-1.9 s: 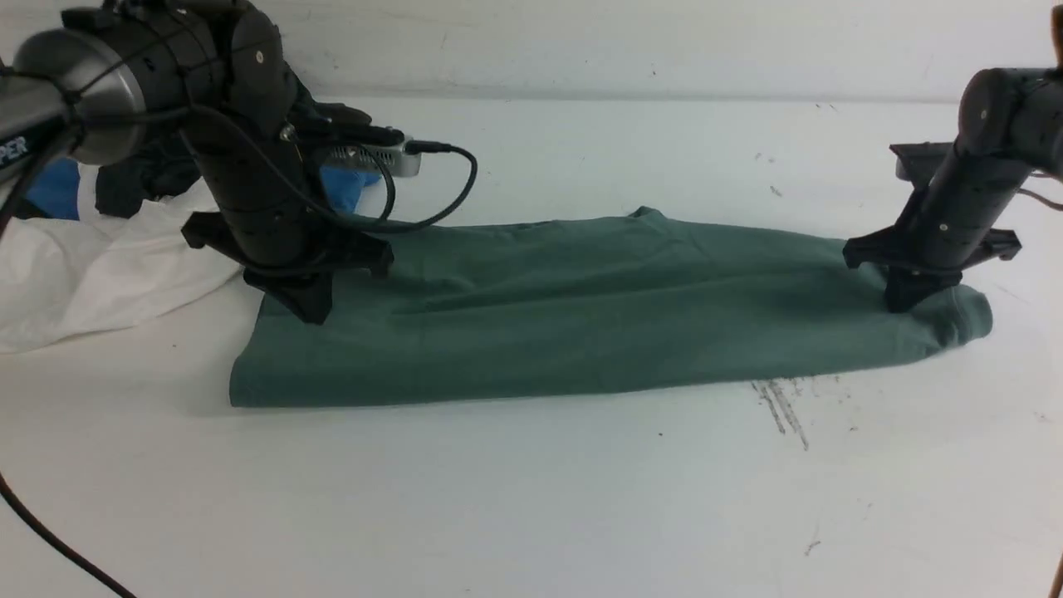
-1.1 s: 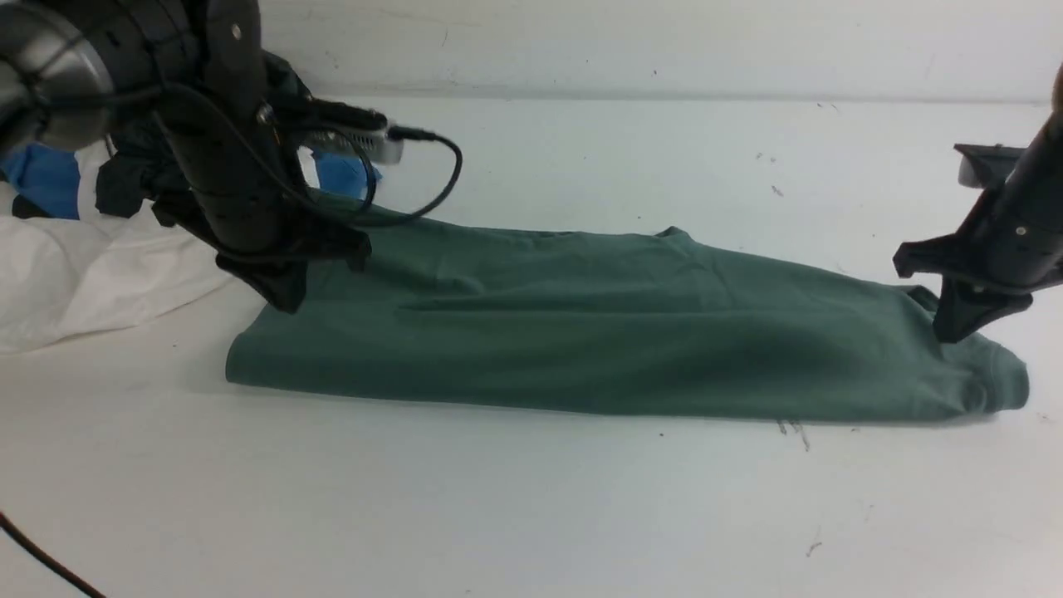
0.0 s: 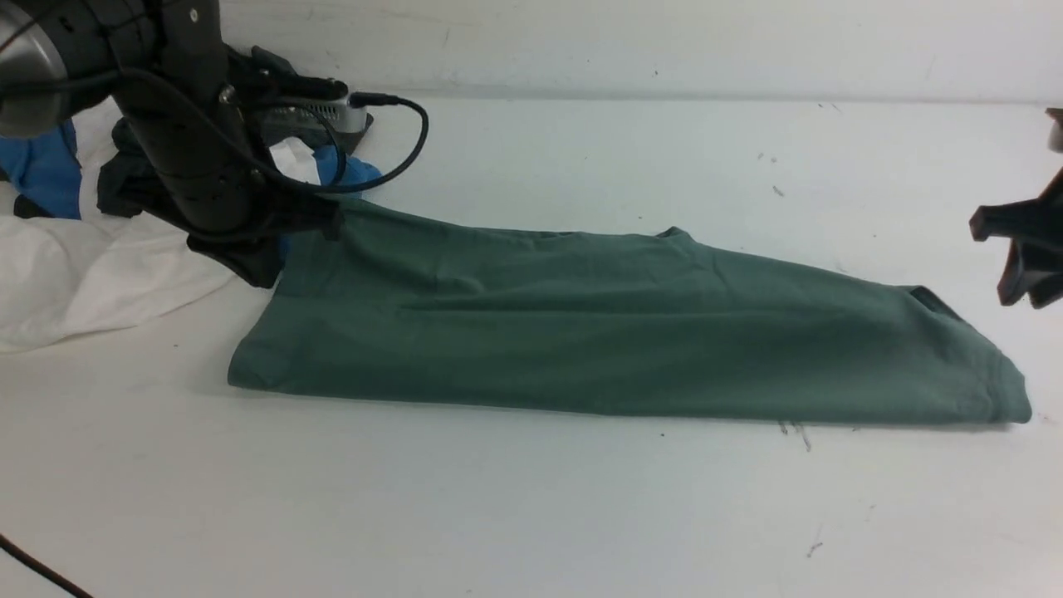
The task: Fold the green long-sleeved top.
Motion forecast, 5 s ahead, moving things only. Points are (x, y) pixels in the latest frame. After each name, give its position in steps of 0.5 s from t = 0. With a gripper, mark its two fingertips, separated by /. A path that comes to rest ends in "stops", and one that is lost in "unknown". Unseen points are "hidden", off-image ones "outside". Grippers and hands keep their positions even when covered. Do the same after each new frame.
green long-sleeved top: (591, 326) (591, 326) (678, 322) (719, 305) (640, 307) (586, 314) (572, 317) (570, 316) (570, 316) (570, 316) (545, 316)
robot's left gripper: (265, 274)/(265, 274) (259, 275)/(259, 275) (239, 266)/(239, 266) (204, 201)/(204, 201) (241, 204)/(241, 204) (247, 205)/(247, 205) (252, 205)/(252, 205) (284, 248)/(284, 248) (377, 307)/(403, 306) (422, 321)/(440, 319) (388, 286)/(389, 286)
robot's right gripper: (1001, 300)/(1032, 303) (934, 345)/(1005, 355) (1052, 313)/(1059, 313) (993, 149)/(1000, 151) (604, 151)/(610, 153) (462, 219)/(468, 223) (404, 218)/(449, 243) (641, 211)/(668, 212) (690, 247)/(690, 247) (689, 251)/(689, 251) (687, 257)/(688, 257)

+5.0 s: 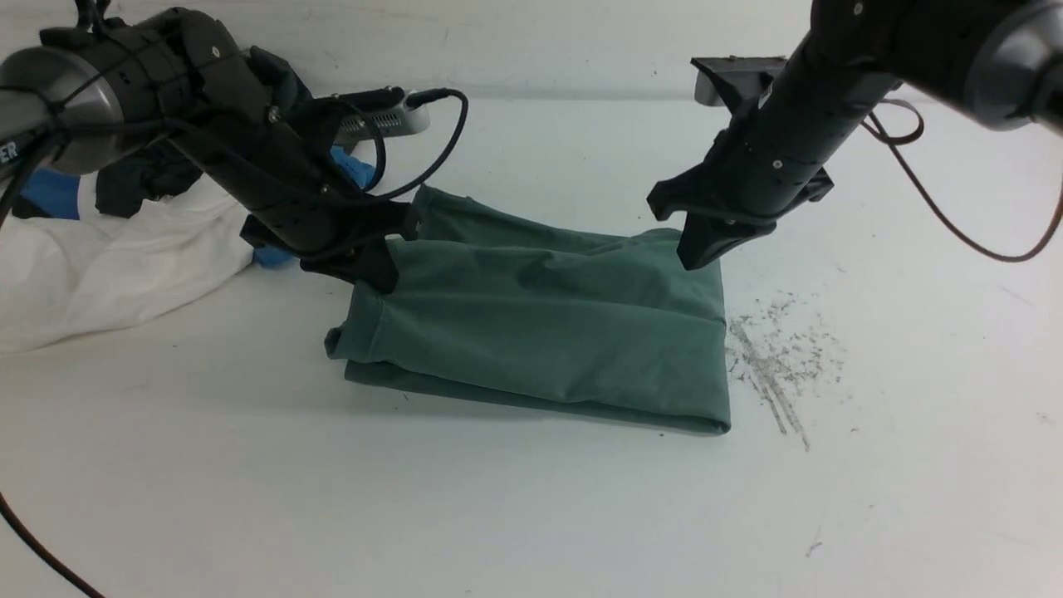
green long-sleeved top: (545, 316) (531, 321) (531, 321) (531, 321) (531, 321) (531, 305) (539, 288) (542, 289) (555, 292) (563, 294) (566, 300)
robot's left gripper: (388, 286)/(389, 286) (348, 277)/(371, 279) (367, 252)/(376, 253) (635, 358)/(635, 358) (653, 389)/(653, 389) (653, 396)/(653, 396) (646, 414)/(646, 414) (506, 258)/(506, 258) (460, 296)/(460, 296) (435, 264)/(435, 264) (300, 256)/(300, 256)
robot's right gripper: (687, 257)/(688, 257) (689, 279)/(689, 279) (754, 263)/(761, 262) (712, 252)/(746, 262) (687, 278)/(704, 284) (691, 247)/(695, 249) (692, 219)/(701, 224) (724, 229)/(745, 230) (689, 301)/(690, 301) (676, 303)/(676, 302) (622, 344)/(622, 344)

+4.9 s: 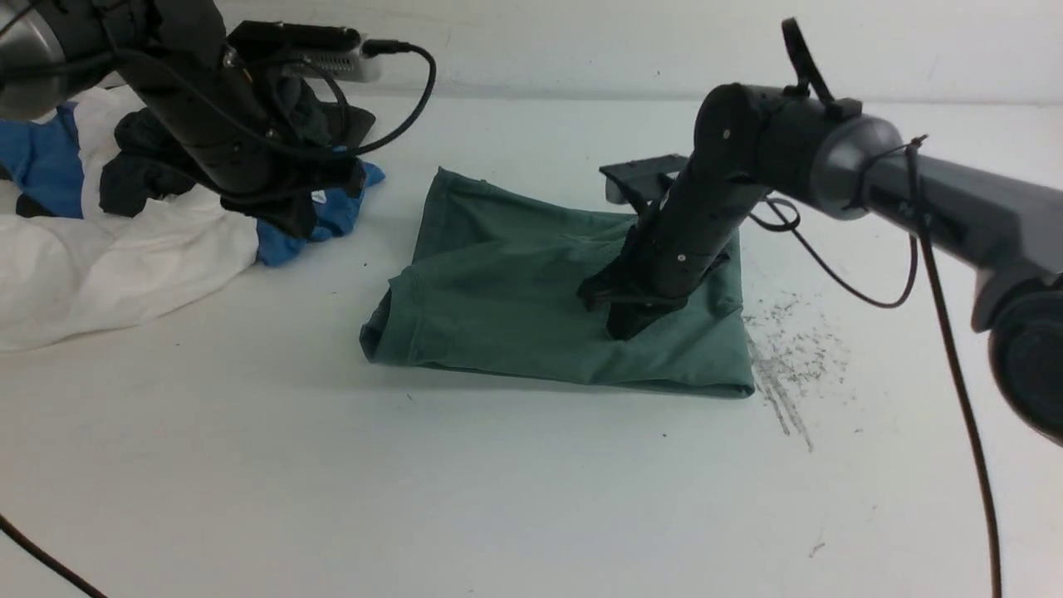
green long-sleeved top: (563, 294) (578, 326) (622, 399) (646, 439) stops
robot's left gripper: (311, 226)/(311, 226) (261, 303)/(261, 303) (296, 295)/(296, 295) (463, 365)/(463, 365) (527, 329)/(527, 329) (499, 307)/(499, 307) (515, 276)/(515, 276) (579, 385)/(579, 385) (572, 389)/(572, 389) (573, 404)/(573, 404) (539, 428)/(539, 428)
robot's right gripper: (617, 326)/(617, 326) (631, 370)/(631, 370) (711, 507)/(711, 507) (795, 430)/(796, 430) (825, 371)/(825, 371) (789, 360)/(789, 360) (769, 331)/(769, 331) (727, 373)/(728, 373) (719, 348)/(719, 348) (797, 355)/(798, 355) (788, 400)/(788, 400)

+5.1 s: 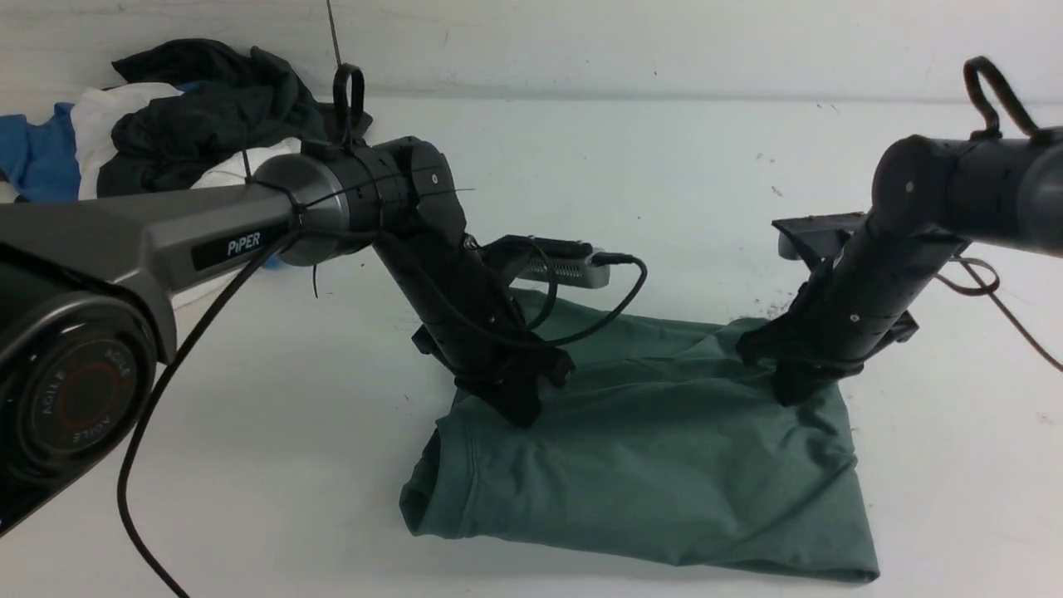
robot's left gripper: (531, 421)/(531, 421) (480, 367)/(480, 367) (280, 196)/(280, 196) (42, 426)/(42, 426) (34, 515)/(34, 515) (47, 553)/(47, 553) (46, 556)/(46, 556) (13, 546)/(13, 546) outside stops
robot's right gripper: (784, 396)/(784, 396) (768, 329)/(768, 329) (1006, 87)/(1007, 87) outside outside outside outside outside outside outside outside

